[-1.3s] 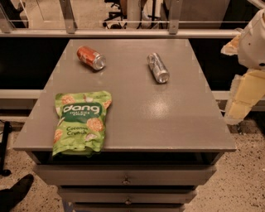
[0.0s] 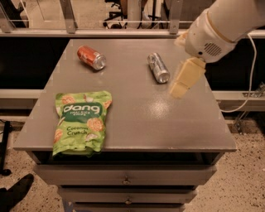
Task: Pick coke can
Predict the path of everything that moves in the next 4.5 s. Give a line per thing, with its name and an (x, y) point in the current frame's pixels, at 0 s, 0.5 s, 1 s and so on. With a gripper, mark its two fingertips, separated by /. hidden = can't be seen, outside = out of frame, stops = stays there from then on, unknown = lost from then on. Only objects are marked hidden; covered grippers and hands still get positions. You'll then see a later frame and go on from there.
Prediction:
red coke can: (91, 58) (91, 58) (91, 58) (91, 58) (91, 58) (91, 58) (91, 58) (90, 58) (91, 52) (92, 46)
robot gripper with yellow fingers: (172, 96)/(174, 75) (155, 87)/(159, 68) (136, 81)/(143, 63) (113, 77)/(121, 60) (91, 72)/(101, 57) (82, 69)/(93, 55) (79, 68)/(90, 54) (82, 67)/(90, 54) (87, 61)/(94, 49) (90, 55)/(97, 43)

